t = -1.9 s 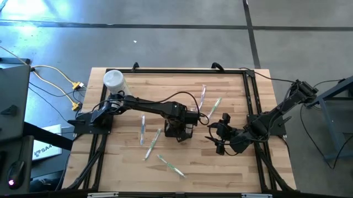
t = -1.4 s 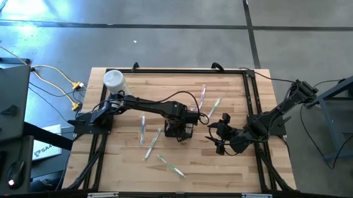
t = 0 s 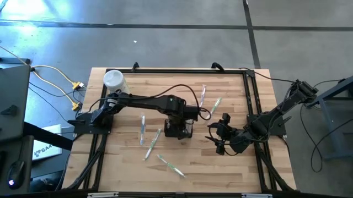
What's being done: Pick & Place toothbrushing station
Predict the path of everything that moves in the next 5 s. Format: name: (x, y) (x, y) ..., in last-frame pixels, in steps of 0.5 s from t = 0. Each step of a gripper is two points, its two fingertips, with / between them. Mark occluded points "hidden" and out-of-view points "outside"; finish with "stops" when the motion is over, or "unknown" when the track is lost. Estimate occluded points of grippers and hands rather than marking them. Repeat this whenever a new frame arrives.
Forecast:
robot's left gripper: (177, 125)/(179, 129) (176, 125)/(177, 129) (175, 128)/(177, 133) (171, 131)/(173, 136) (160, 149)/(161, 154) (137, 134)/(138, 139) (135, 127)/(136, 132) (135, 126)/(136, 130) (135, 120)/(138, 123) (140, 130)/(143, 132) (140, 133)/(143, 135)

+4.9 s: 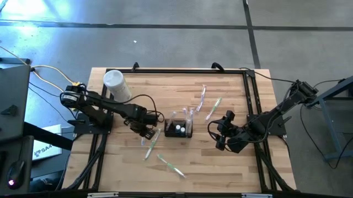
blue wrapped toothbrush: (143, 130) (143, 130) (143, 129) (141, 121) (149, 127) (162, 142) (173, 155) (174, 163) (177, 158) (179, 154) (179, 154)
robot's left gripper: (140, 133)/(143, 135) (141, 132)/(144, 134) (136, 132)/(137, 133) (132, 122)/(132, 122) (141, 113)/(141, 113) (162, 127)/(162, 127) (170, 153)/(170, 153) (174, 159)/(174, 159) (177, 155)/(177, 155) (179, 150)/(179, 150) (180, 151)/(180, 151)
robot's right gripper: (208, 131)/(212, 122) (208, 131)/(211, 122) (208, 131)/(212, 122) (208, 131)/(211, 122) (208, 131)/(211, 122) (205, 133)/(208, 125) (199, 144)/(199, 134) (185, 143)/(185, 133) (181, 150)/(179, 140) stops

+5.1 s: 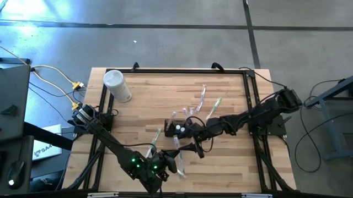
blue wrapped toothbrush: (179, 154) (179, 154) (180, 152) (179, 147) (180, 144) (180, 141) (185, 145) stops
robot's left gripper: (180, 151)/(180, 151) (180, 151)/(180, 151) (181, 149)/(181, 149) (181, 149)/(181, 149) (181, 149)/(179, 149) (173, 140)/(171, 144) (173, 134)/(173, 142) (180, 135)/(180, 142) (183, 139)/(182, 146) (186, 134)/(186, 142) (187, 134)/(187, 141)
robot's right gripper: (178, 148)/(176, 139) (179, 149)/(176, 141) (179, 149)/(176, 141) (177, 145)/(177, 145) (177, 144)/(177, 144) (178, 141)/(177, 140) (182, 145)/(182, 145) (182, 145)/(182, 144) stops

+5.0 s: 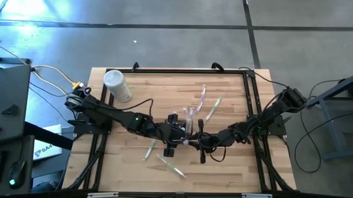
blue wrapped toothbrush: (185, 142) (185, 142) (185, 141) (172, 137) (161, 129) (162, 123) (165, 118) (165, 119) stops
robot's left gripper: (187, 134)/(187, 141) (187, 135)/(186, 141) (186, 137)/(186, 138) (176, 134)/(176, 134) (165, 123)/(165, 124) (167, 116)/(167, 117) (169, 116)/(169, 117) (169, 116)/(169, 116) stops
robot's right gripper: (182, 142)/(182, 141) (182, 141)/(182, 141) (183, 141)/(184, 136) (198, 138)/(203, 128) (201, 138)/(206, 129) (201, 135)/(206, 126) stops

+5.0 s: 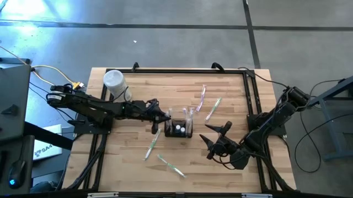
robot's left gripper: (171, 117)/(171, 118) (170, 117)/(171, 120) (170, 117)/(170, 120) (170, 117)/(170, 120) (171, 114)/(172, 122) (166, 111)/(168, 119) (168, 116)/(170, 125) (158, 124)/(160, 134) (150, 134)/(155, 141) (150, 135)/(156, 141) (151, 138)/(157, 144)

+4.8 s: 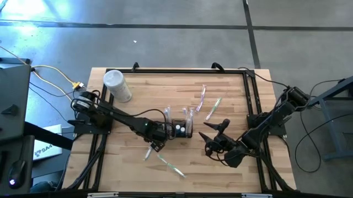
green wrapped toothbrush: (152, 145) (150, 142) (148, 140) (146, 138) (151, 134) (161, 131) (176, 128) (175, 128) (172, 125) (169, 123) (169, 123)
robot's left gripper: (150, 136)/(156, 142) (151, 139)/(157, 144) (152, 140)/(152, 140) (146, 135)/(146, 135) (150, 132)/(150, 132) (159, 137)/(159, 137) (175, 128)/(175, 128) (177, 127)/(177, 127) (170, 124)/(170, 124) (170, 120)/(170, 120) (168, 121)/(168, 121)

